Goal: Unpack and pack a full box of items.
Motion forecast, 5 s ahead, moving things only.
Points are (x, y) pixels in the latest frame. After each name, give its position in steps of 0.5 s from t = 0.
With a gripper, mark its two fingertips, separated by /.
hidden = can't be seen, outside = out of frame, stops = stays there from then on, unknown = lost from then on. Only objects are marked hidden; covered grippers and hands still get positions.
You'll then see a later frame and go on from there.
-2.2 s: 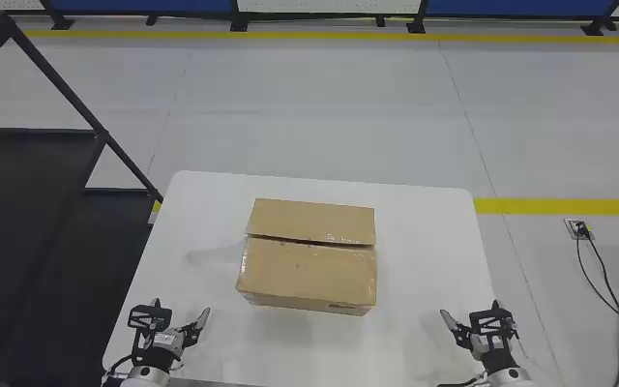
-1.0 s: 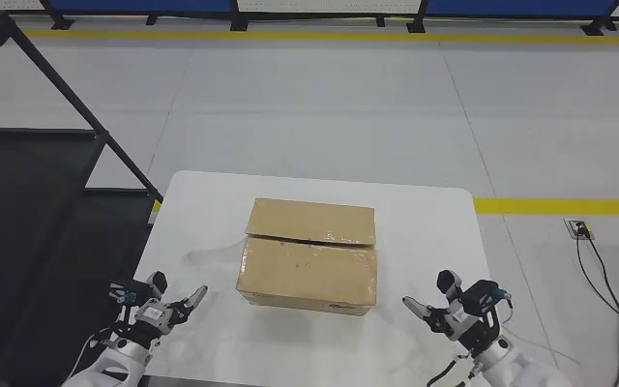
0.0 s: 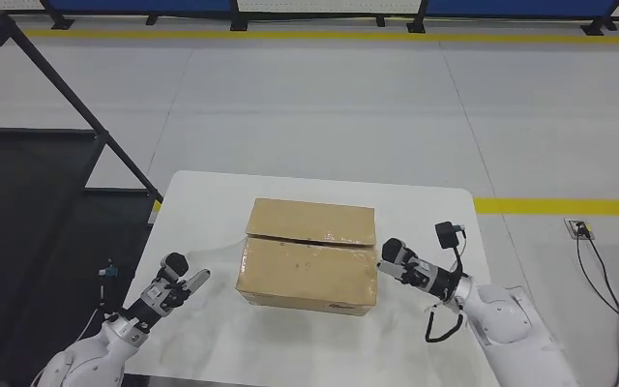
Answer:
robot's left gripper: (178, 256)/(208, 273) (180, 257)/(210, 274) (185, 253)/(216, 268) (206, 267)/(237, 298) (215, 281)/(248, 316) stops
robot's right gripper: (379, 267)/(385, 244) (384, 277)/(377, 250) (388, 327)/(367, 277) (377, 372)/(359, 314) (412, 299)/(376, 265) (402, 275)/(368, 259) (395, 246)/(364, 249) (370, 228)/(359, 251) (381, 178)/(365, 202) (357, 163)/(362, 181) (357, 164)/(362, 182)

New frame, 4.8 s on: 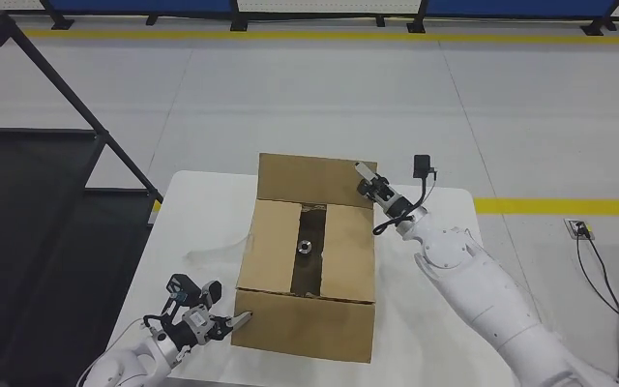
robot's left gripper: (215, 283)/(251, 315) (220, 284)/(257, 318) (219, 288)/(257, 321) (202, 277)/(240, 308) (181, 279)/(218, 306) (185, 281)/(222, 311) (199, 271)/(240, 302) (211, 258)/(257, 282) (207, 253)/(252, 270) (191, 250)/(235, 262) (168, 251)/(211, 257)
robot's right gripper: (357, 163)/(363, 180) (356, 159)/(366, 181) (346, 165)/(362, 189) (331, 161)/(336, 180) (288, 207)/(310, 225) (279, 209)/(295, 233) (277, 185)/(281, 216) (266, 181)/(264, 210) (264, 190)/(260, 216) (296, 172)/(283, 195) (328, 168)/(312, 189)

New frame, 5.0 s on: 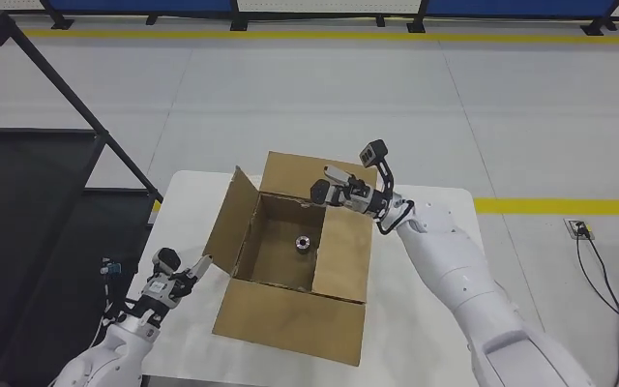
robot's left gripper: (168, 251)/(211, 257) (149, 259)/(192, 257) (159, 263)/(200, 260) (163, 265)/(205, 264) (145, 242)/(189, 248) (207, 233)/(246, 267) (248, 244)/(282, 276) (289, 254)/(313, 267) (308, 266)/(332, 269) (324, 258)/(342, 262) (358, 252)/(382, 272)
robot's right gripper: (328, 168)/(312, 189) (326, 174)/(314, 195) (333, 177)/(318, 196) (342, 183)/(324, 198) (353, 185)/(333, 198) (386, 206)/(363, 205) (407, 212)/(383, 211) (440, 226)/(407, 211) (471, 236)/(434, 218) (473, 239)/(435, 220) (532, 246)/(482, 218)

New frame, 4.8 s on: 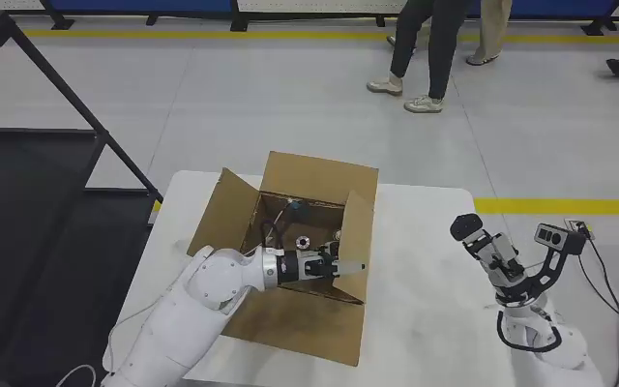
robot's left gripper: (342, 253)/(363, 266) (377, 258)/(406, 279) (378, 262)/(412, 282) (388, 275)/(431, 293) (395, 251)/(434, 270) (270, 226)/(287, 251) (209, 245)/(211, 265) (177, 230)/(152, 230) stops
robot's right gripper: (501, 239)/(458, 217) (554, 257)/(501, 225) (558, 255)/(504, 224) (587, 254)/(530, 223) (580, 234)/(535, 208) (414, 240)/(426, 198) (358, 243)/(384, 199) (298, 287)/(322, 230) (298, 277)/(322, 231) (303, 270)/(319, 243) (305, 278)/(327, 241)

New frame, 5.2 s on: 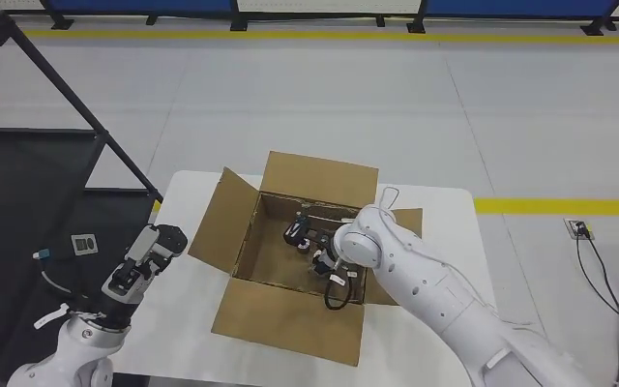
white bottle: (321, 258) (322, 244) (395, 220) (424, 243) (453, 265) hidden hidden hidden hidden (453, 265) hidden
purple spray can: hidden hidden (339, 242) (339, 242) (339, 242) (339, 242) (339, 242) (339, 242) (339, 242) (339, 242) (346, 226)
robot's right gripper: (307, 276)/(324, 248) (302, 248)/(307, 238) (423, 218)/(436, 213) (459, 260)/(470, 259) (444, 263)/(462, 262) (442, 241)/(495, 236) (337, 252)/(381, 209) (317, 252)/(344, 224) (323, 250)/(352, 224) (329, 248)/(347, 234) (319, 226)/(329, 217)

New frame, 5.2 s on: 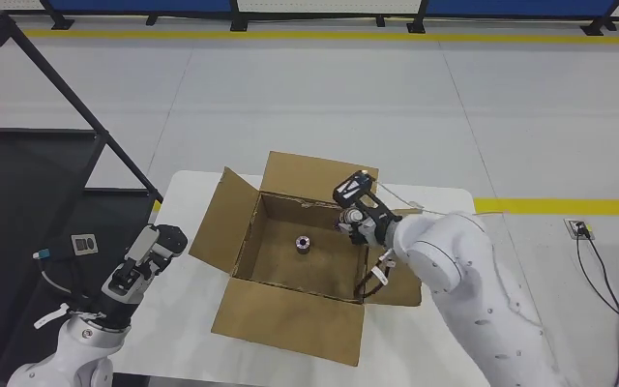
purple spray can: (349, 220) (456, 269) (452, 280) (448, 291) (447, 293) (447, 293) hidden (447, 293) stops
small dark can with silver top: (303, 245) (303, 245) (303, 245) (303, 245) (303, 245) (303, 245) (303, 245) (303, 245) (302, 245) (292, 235) (280, 223)
robot's left gripper: (177, 230)/(151, 230) (177, 230)/(151, 230) (177, 230)/(151, 230) (177, 230)/(151, 230) (177, 230)/(151, 230) (173, 228)/(144, 228) (143, 228)/(105, 227) (143, 228)/(105, 227) (153, 234)/(120, 232) (152, 235)/(119, 234) (168, 231)/(140, 228)
robot's right gripper: (341, 224)/(353, 214) (449, 272)/(465, 267) (444, 299)/(458, 295) (445, 295)/(459, 292) (433, 298)/(476, 288) (394, 267)/(455, 230) (288, 267)/(323, 223) (280, 264)/(315, 232) (280, 258)/(314, 233) (290, 244)/(297, 239) (271, 226)/(278, 220)

